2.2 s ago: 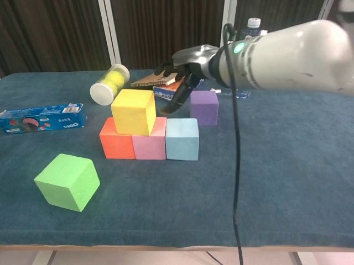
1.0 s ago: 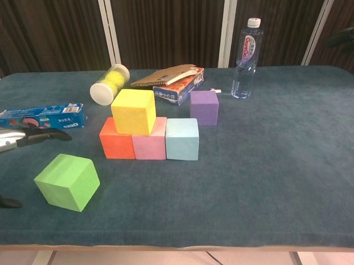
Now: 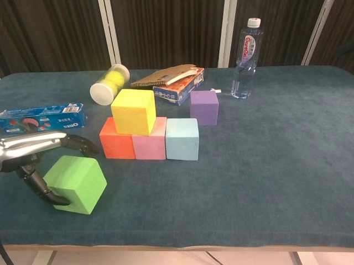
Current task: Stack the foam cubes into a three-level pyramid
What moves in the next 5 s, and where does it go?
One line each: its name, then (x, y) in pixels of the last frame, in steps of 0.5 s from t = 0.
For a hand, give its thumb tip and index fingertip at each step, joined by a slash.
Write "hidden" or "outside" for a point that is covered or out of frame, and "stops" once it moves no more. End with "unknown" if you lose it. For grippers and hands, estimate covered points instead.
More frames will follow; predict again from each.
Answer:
green foam cube: (74, 184) (115, 182) (145, 182) (152, 182) (152, 182) (152, 182) (152, 182) (152, 182) (152, 182) (153, 180) (191, 153)
left robot hand: (70, 203)/(99, 152) (117, 200)/(129, 155) (143, 195)/(151, 146) (77, 178)/(94, 121) outside outside outside outside outside outside outside
right robot hand: (353, 94)/(335, 54) outside (353, 91)/(342, 49) (353, 114)/(329, 69) (314, 152)/(284, 103) (253, 172)/(233, 124) (197, 181)/(189, 136) (174, 187)/(169, 142) (157, 198)/(156, 153) (157, 191)/(158, 155) (197, 164)/(195, 126)

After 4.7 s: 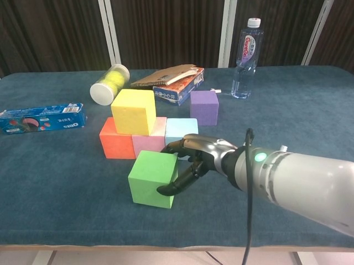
green foam cube: (154, 179) (216, 135) (241, 97) (215, 87) (195, 99) (180, 108) (172, 110) (167, 111) stops
right robot hand: (157, 190)/(159, 154) (224, 146)/(218, 107) (249, 105)/(241, 71) (222, 89)/(217, 65) (202, 101)/(199, 77) (186, 110)/(184, 86) (178, 113)/(176, 89) (172, 114)/(172, 90) (169, 115)/(168, 91) (168, 115)/(167, 91) (171, 114)/(167, 89)

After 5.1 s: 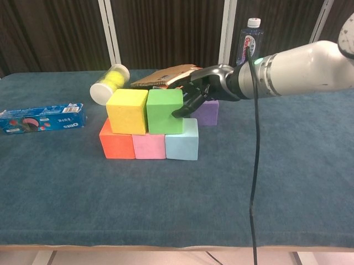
right robot hand: (172, 114)/(166, 89) (176, 111)/(170, 86) (179, 114)/(173, 87) (175, 116)/(175, 90) (174, 116)/(176, 90) (172, 116)/(175, 91) (171, 118)/(173, 92) (171, 117)/(174, 91) (171, 118)/(174, 92) (171, 120)/(176, 95) (183, 115)/(184, 89)

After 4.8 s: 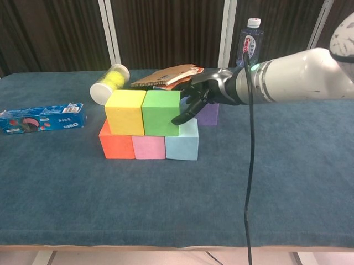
purple foam cube: (204, 108) (204, 108) (204, 108) (204, 108) (204, 108) (204, 108) (203, 101) (193, 56) (158, 45) (142, 68) (151, 72)
right robot hand: (171, 121)/(178, 98) (200, 105)/(193, 75) (221, 92)/(215, 63) (228, 98)/(223, 69) (213, 112)/(210, 82) (208, 112)/(208, 91) (208, 103)/(207, 83) (201, 59)/(201, 35) (165, 46)/(170, 23) (148, 69)/(153, 44) (157, 72)/(162, 49)

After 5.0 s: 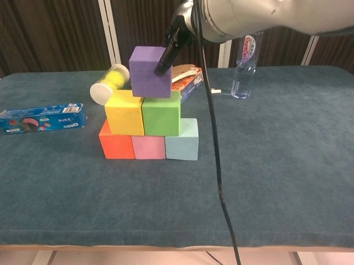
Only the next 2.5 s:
purple foam cube: (151, 72) (150, 77) (147, 80) stops
right robot hand: (157, 72)/(162, 49) (155, 78)/(161, 54) (152, 81)/(158, 56) (151, 83)/(155, 56) (155, 79)/(159, 49) (225, 61)/(218, 17)

